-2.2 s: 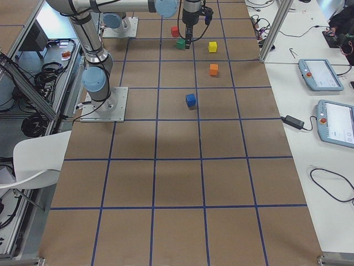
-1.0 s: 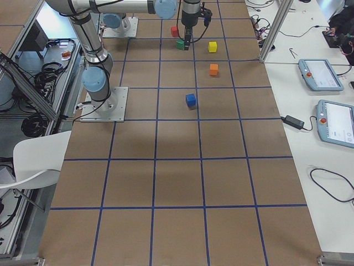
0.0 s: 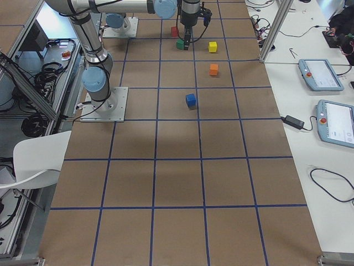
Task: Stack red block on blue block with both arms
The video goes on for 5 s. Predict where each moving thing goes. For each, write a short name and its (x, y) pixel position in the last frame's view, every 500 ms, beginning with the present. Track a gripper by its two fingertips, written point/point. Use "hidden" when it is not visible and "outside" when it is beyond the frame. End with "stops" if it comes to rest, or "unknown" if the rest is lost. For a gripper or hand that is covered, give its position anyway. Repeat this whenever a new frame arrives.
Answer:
red block: (175, 32) (175, 32) (178, 31) (186, 30) (195, 29) (191, 37) (186, 46) (181, 54) stops
robot's left gripper: (178, 15)/(181, 22) (173, 26)/(175, 32) (173, 30)/(175, 36) (180, 26)/(181, 30) (194, 26)/(194, 30) (190, 41)/(189, 46) (182, 49)/(182, 53) (180, 53)/(180, 58) (185, 46)/(184, 54) (191, 18)/(191, 25) outside
robot's right gripper: (187, 38)/(186, 49) (188, 38)/(187, 49) (187, 38)/(186, 49) (187, 39)/(186, 50) (187, 39)/(186, 50) (187, 41)/(186, 51) (186, 42)/(186, 53) (185, 45)/(184, 55) (185, 48)/(184, 58) (188, 48)/(187, 59) (195, 45)/(194, 55)

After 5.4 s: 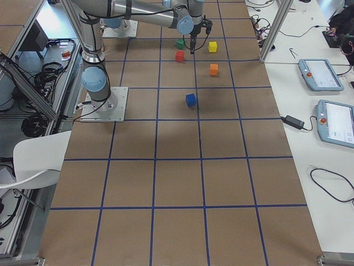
red block: (180, 56) (180, 56) (180, 56) (180, 56) (180, 56) (180, 56) (181, 55) (186, 52) (190, 56) (193, 68) (196, 81)
robot's right gripper: (193, 44)/(192, 54) (192, 44)/(189, 53) (188, 48)/(185, 57) (184, 50)/(181, 59) (182, 50)/(178, 58) (179, 53)/(177, 58) (181, 52)/(179, 57) (187, 45)/(184, 51) (189, 50)/(189, 56) (193, 63)/(194, 70) (194, 77)/(197, 84)

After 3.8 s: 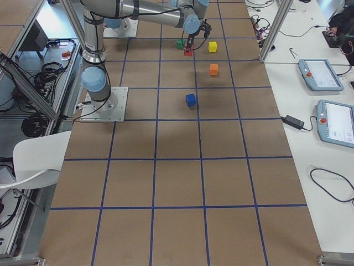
red block: (189, 50) (191, 63) (194, 75) (195, 83) (193, 88) (192, 92) stops
robot's right gripper: (188, 47)/(187, 52) (192, 56)/(192, 63) (193, 71)/(195, 78) (194, 82)/(197, 89) (192, 89)/(195, 96) (191, 90)/(194, 97) (190, 90)/(193, 97) (189, 88)/(193, 98) (193, 82)/(198, 94) (196, 68)/(199, 80) (193, 44)/(195, 55)

